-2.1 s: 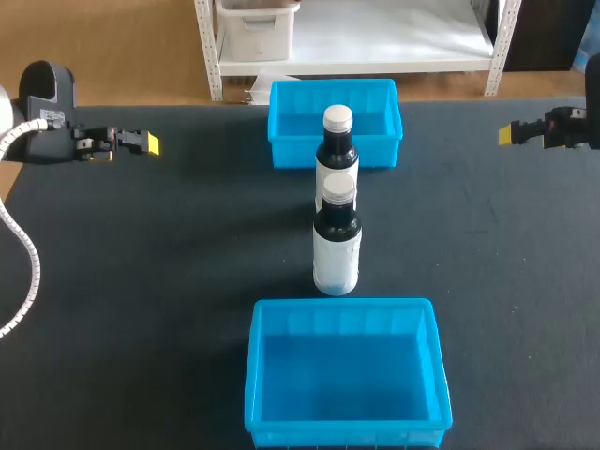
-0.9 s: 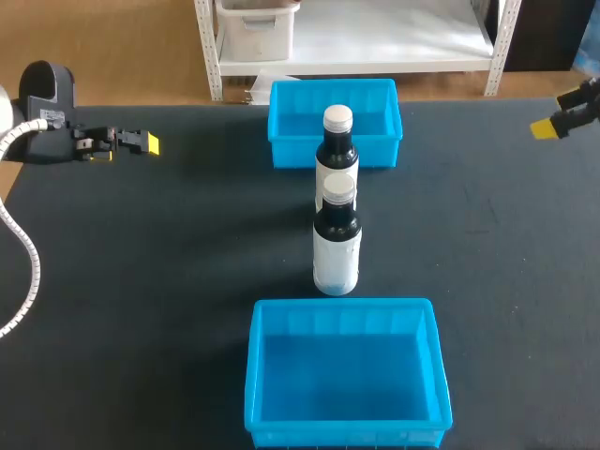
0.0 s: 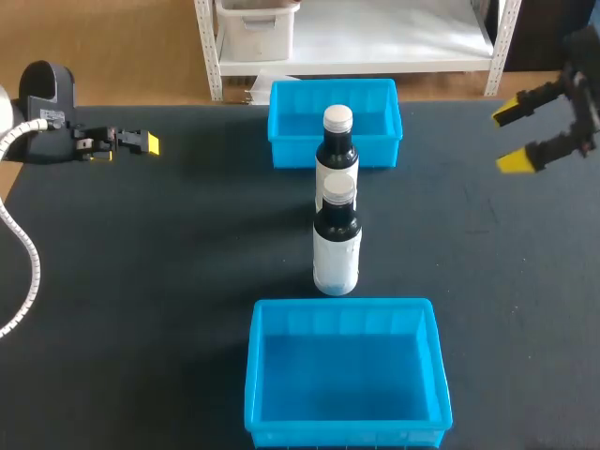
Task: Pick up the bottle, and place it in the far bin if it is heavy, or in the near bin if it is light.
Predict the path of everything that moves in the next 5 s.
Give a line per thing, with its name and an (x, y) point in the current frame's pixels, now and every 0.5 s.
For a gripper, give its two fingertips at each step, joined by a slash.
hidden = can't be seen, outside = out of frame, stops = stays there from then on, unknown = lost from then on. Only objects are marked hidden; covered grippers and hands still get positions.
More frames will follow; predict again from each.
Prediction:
dark bottle with white label and cap: (337, 237) (337, 237) (337, 237) (337, 237) (337, 237) (337, 237) (338, 238) (346, 231) (378, 206) (410, 181) (423, 173)
robot's right gripper: (500, 164)/(495, 123) (431, 206)/(425, 161) (382, 225)/(373, 183) (348, 236)/(344, 194) (332, 238)/(331, 196) (328, 229)/(328, 200) (328, 222)/(328, 202) (332, 216)/(332, 197) (349, 193)/(351, 174) (399, 157)/(403, 140) (425, 147)/(430, 128)

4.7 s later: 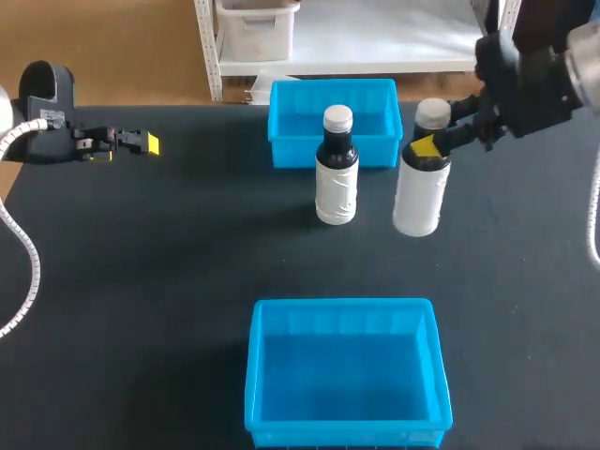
dark bottle with white label and cap: (423, 171) (423, 175) (413, 188) (387, 220) (363, 253) (340, 282) (317, 312) (310, 322) (307, 326) (308, 332) (309, 337)
robot's right gripper: (415, 149)/(420, 131) (424, 148)/(429, 128) (406, 164)/(409, 140) (376, 191)/(377, 166) (350, 235)/(348, 207) (322, 270)/(316, 241) (306, 299)/(295, 270) (305, 310)/(293, 283) (300, 311)/(288, 285) (300, 317)/(286, 291) (314, 323)/(285, 272)

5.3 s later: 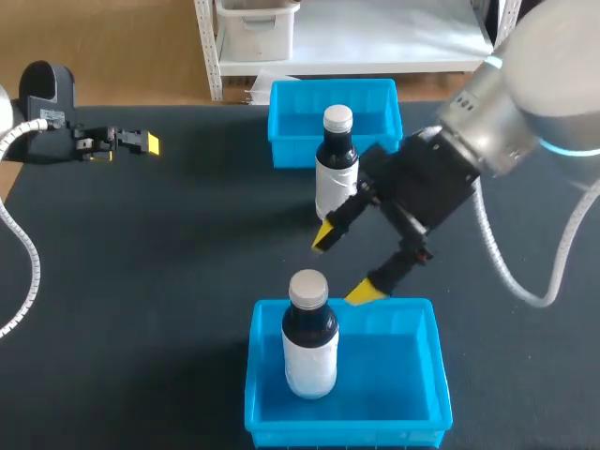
dark bottle with wrinkled white label: (337, 168) (337, 168) (337, 168) (337, 168) (337, 168) (337, 168) (337, 168) (338, 169) (350, 161) (386, 146) (422, 132)
robot's right gripper: (347, 300)/(317, 251) (397, 222)/(383, 180) (391, 176)/(390, 140) (354, 159)/(358, 126) (337, 158)/(344, 127) (328, 156)/(336, 125) (329, 156)/(334, 129) (331, 149)/(334, 133) (346, 137)/(350, 123) (385, 115)/(392, 101) (422, 106)/(432, 91)

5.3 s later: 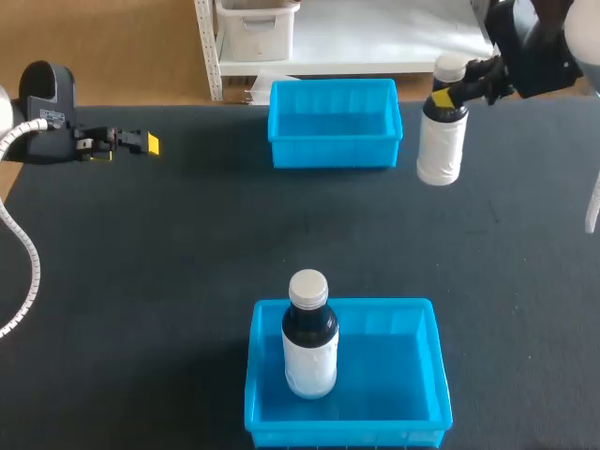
dark bottle with wrinkled white label: (443, 123) (461, 121) (478, 119) (490, 125) (479, 162) (469, 200) (442, 242) (415, 285) (400, 312) (394, 321) (389, 323)
robot's right gripper: (436, 100)/(447, 85) (464, 80)/(474, 66) (489, 79)/(491, 62) (495, 100)/(487, 80) (500, 136)/(483, 115) (484, 175)/(459, 154) (462, 215)/(433, 193) (428, 274)/(396, 252) (415, 301)/(383, 279) (409, 308)/(378, 289) (401, 313)/(370, 295)

